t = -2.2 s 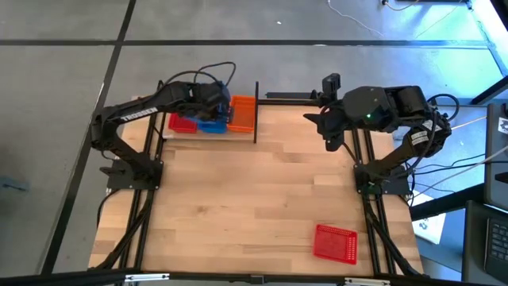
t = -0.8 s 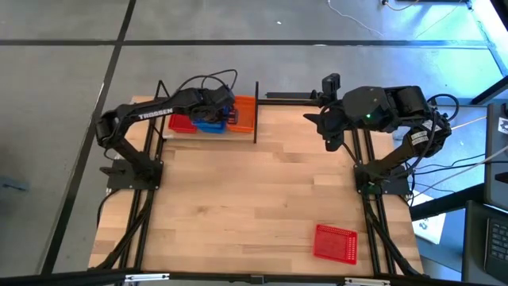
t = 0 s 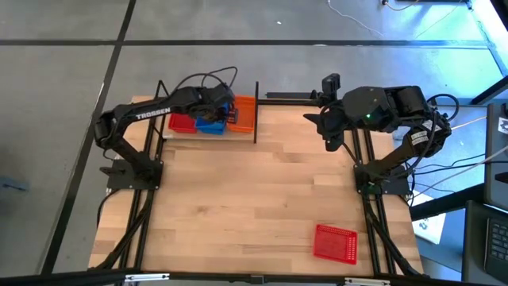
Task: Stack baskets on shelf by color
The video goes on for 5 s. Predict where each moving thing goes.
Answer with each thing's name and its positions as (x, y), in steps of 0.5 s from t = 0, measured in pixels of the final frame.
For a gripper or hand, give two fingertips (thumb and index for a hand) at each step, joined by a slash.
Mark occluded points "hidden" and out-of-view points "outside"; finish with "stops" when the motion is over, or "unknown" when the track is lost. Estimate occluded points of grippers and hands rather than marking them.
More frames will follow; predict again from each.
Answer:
robot's left gripper: (220, 116)/(222, 117) (226, 106)/(228, 106) (224, 111)/(225, 111) (224, 107)/(224, 107) (219, 109)/(219, 109) (229, 106)/(229, 106) (235, 141)/(235, 141) (229, 174)/(229, 174) (224, 184)/(224, 184) stops
robot's right gripper: (303, 116)/(302, 105) (303, 116)/(302, 105) (303, 116)/(302, 106) (303, 117)/(302, 106) (303, 116)/(302, 106) (305, 117)/(304, 106) (326, 169)/(324, 160) (345, 219)/(343, 210) (343, 232)/(343, 224) (339, 235)/(339, 227) (329, 230)/(329, 229)

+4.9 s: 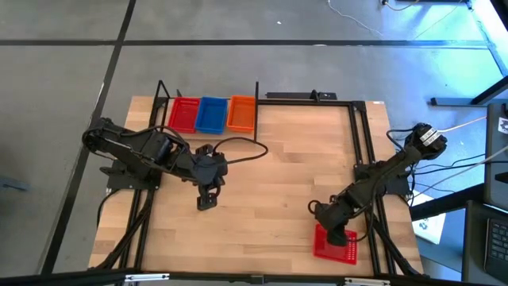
red plastic basket: (335, 244) (319, 218) (302, 183) (287, 147) (293, 139) (285, 124) (279, 113) stops
robot's left gripper: (225, 184)/(225, 184) (225, 182)/(225, 182) (229, 166)/(229, 172) (249, 163)/(247, 169) (254, 152)/(251, 157) (241, 133)/(242, 140) (242, 114)/(246, 120) (258, 116)/(261, 122) (260, 110)/(263, 116) (260, 105)/(263, 110) (260, 106)/(260, 106)
robot's right gripper: (331, 233)/(331, 228) (319, 212)/(319, 212) (303, 170)/(303, 170) (288, 133)/(288, 133) (291, 126)/(291, 126) (292, 113)/(292, 113) (282, 102)/(283, 101) (284, 99)/(284, 99) (283, 101)/(283, 101) stops

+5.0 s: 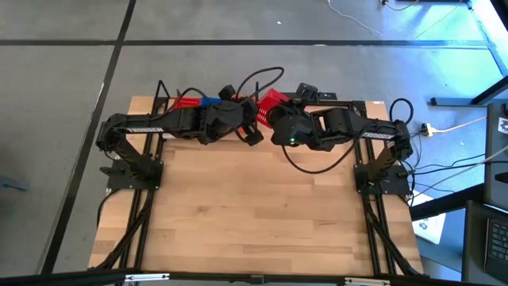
red plastic basket: (278, 110) (276, 111) (267, 115) (250, 113) (210, 100) (185, 116) (189, 104) (184, 111) (180, 114) (183, 112) (185, 111)
human hand: outside outside outside outside outside outside outside outside (136, 284)/(128, 272) (140, 279)/(131, 263) (143, 273)/(134, 255)
robot's left gripper: (260, 106)/(260, 106) (260, 108)/(260, 108) (261, 110)/(261, 110) (243, 101)/(243, 101) (199, 87)/(199, 87) (174, 100)/(174, 100) (174, 96)/(174, 96) (172, 95)/(172, 95) (176, 96)/(176, 96) (183, 93)/(183, 93) (185, 92)/(185, 93)
robot's right gripper: (279, 103)/(280, 101) (278, 102)/(278, 101) (274, 107)/(277, 98) (276, 108)/(281, 95) (288, 98)/(294, 85) (285, 100)/(289, 87) stops

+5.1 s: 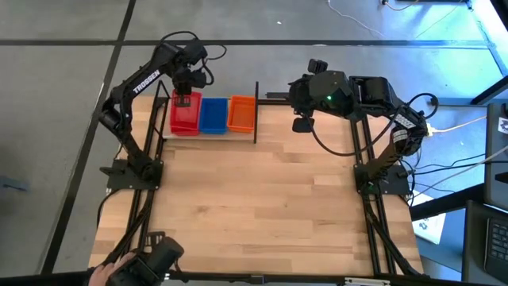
human hand: (143, 272)/(134, 254) (139, 277)/(130, 262) (133, 281)/(120, 267) (134, 281)/(120, 268) (137, 282)/(123, 269) (137, 283)/(124, 270) (138, 283)/(125, 271) outside outside outside outside
robot's left gripper: (186, 91)/(186, 93) (183, 88)/(183, 90) (188, 83)/(189, 85) (190, 91)/(190, 91) (189, 94)/(189, 94) (190, 93)/(190, 93) (188, 97)/(188, 97) (208, 111)/(208, 111) (196, 120)/(196, 120) (165, 117)/(165, 117) (154, 122)/(154, 122)
robot's right gripper: (285, 98)/(289, 85) (285, 97)/(289, 85) (285, 97)/(288, 84) (285, 97)/(288, 84) (280, 117)/(280, 104) (280, 118)/(280, 106) (280, 118)/(280, 106) (286, 113)/(287, 102) (297, 125)/(296, 118) (326, 121)/(326, 121) (349, 122)/(349, 122)

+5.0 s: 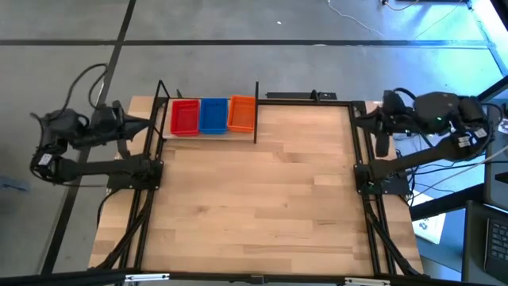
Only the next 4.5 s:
robot's left gripper: (154, 122)/(154, 122) (152, 123)/(152, 123) (161, 123)/(161, 123) (186, 129)/(186, 129) (199, 141)/(199, 141) (200, 147)/(200, 147) stops
robot's right gripper: (349, 122)/(349, 122) (360, 133)/(360, 133) (366, 142)/(366, 142) (348, 156)/(348, 156) (327, 172)/(327, 172) (320, 175)/(320, 175) stops

